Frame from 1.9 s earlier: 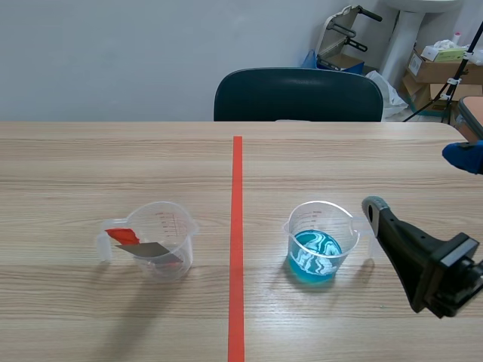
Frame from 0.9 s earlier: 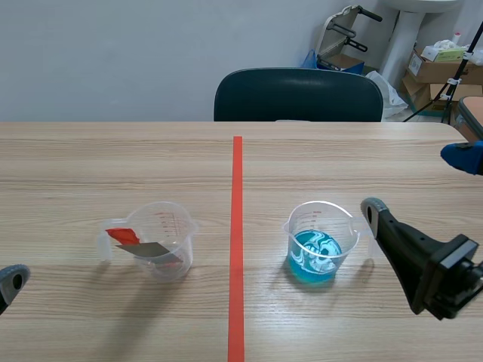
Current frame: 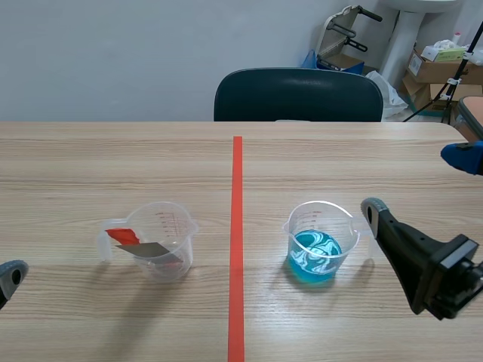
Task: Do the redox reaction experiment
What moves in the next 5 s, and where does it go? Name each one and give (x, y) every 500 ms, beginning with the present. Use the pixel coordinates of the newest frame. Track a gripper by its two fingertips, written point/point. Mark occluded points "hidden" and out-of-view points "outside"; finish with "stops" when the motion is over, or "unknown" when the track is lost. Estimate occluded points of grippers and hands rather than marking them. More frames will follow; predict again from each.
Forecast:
metal strip with red clip: (146, 251) (146, 251) (146, 251) (146, 251) (146, 251) (149, 246) (153, 222) (144, 183) (130, 145) (102, 114) (103, 103)
robot's left gripper: outside/(13, 261) outside/(13, 261) outside/(12, 261) outside outside outside outside outside outside outside outside
robot's right gripper: (379, 200)/(454, 154) (338, 205)/(404, 147) (247, 208)/(298, 133) (182, 236)/(220, 157) (122, 256)/(162, 177) (122, 230)/(143, 190) (134, 198)/(135, 196) (128, 153)/(129, 152) (100, 95)/(101, 94) (62, 20)/(65, 19) (65, 21)/(67, 19)

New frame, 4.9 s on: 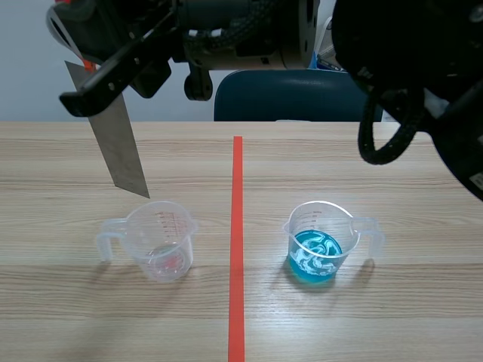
metal strip with red clip: (103, 103) (103, 104) (103, 104) (103, 104) (103, 104) (103, 104) (125, 108) (152, 113) (222, 120) (303, 127) (348, 126)
robot's right gripper: (65, 21)/(67, 19) (65, 21)/(67, 19) (65, 21)/(67, 19) (65, 20)/(67, 19) (65, 20)/(67, 19) (65, 21)/(67, 19) (66, 23)/(69, 22) (103, 29)/(105, 28) (221, 52)/(223, 50) (305, 72)/(306, 70) (347, 61)/(347, 59)

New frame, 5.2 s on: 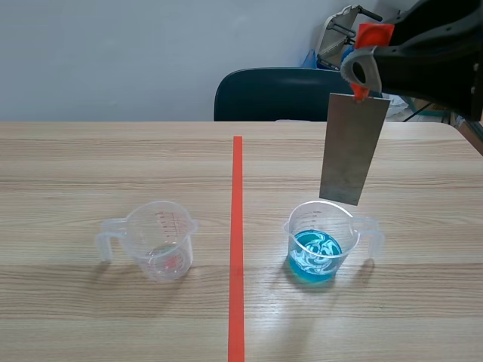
metal strip with red clip: (355, 123) (348, 126) stops

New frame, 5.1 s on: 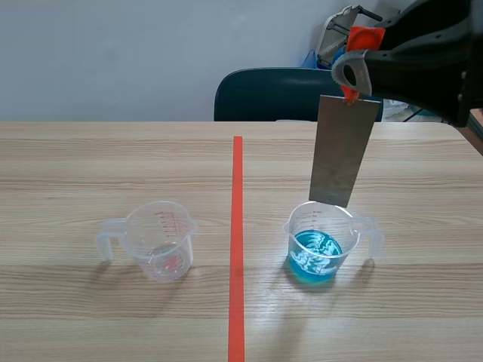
robot's left gripper: outside outside (95, 212)/(95, 212) (186, 216)/(186, 216) (212, 207)/(212, 207) (217, 204)/(217, 204) (215, 176)/(215, 176) (243, 203)/(243, 203) (273, 210)/(273, 210) (276, 203)/(276, 203) (286, 210)/(286, 210)

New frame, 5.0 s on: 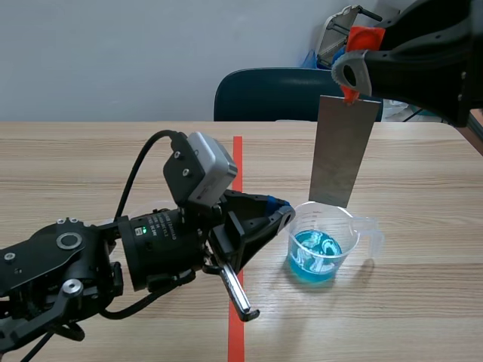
robot's left gripper: (286, 210)/(286, 210) (286, 210)/(286, 210) (200, 210)/(201, 212) (110, 190)/(140, 260) (22, 183)/(33, 276) outside outside outside outside stops

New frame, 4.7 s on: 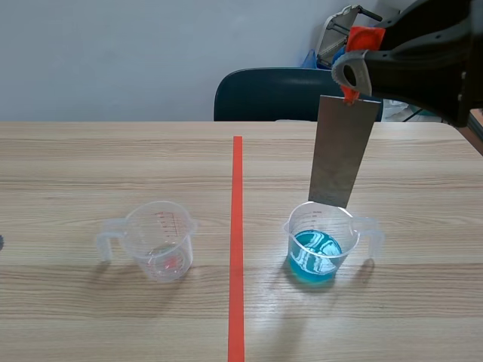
metal strip with red clip: (345, 125) (345, 125) (344, 128) (342, 132) (339, 140) (339, 151) (340, 163) (336, 187) (327, 215) (323, 227) (322, 227)
robot's right gripper: (345, 63)/(346, 61) (345, 63)/(346, 61) (345, 63)/(346, 61) (343, 76)/(344, 74) (335, 87)/(336, 85) (338, 101)/(338, 100) (341, 117)/(342, 115) (336, 139)/(337, 138) (325, 177)/(325, 176) (321, 192)/(322, 191) (321, 193)/(322, 191)

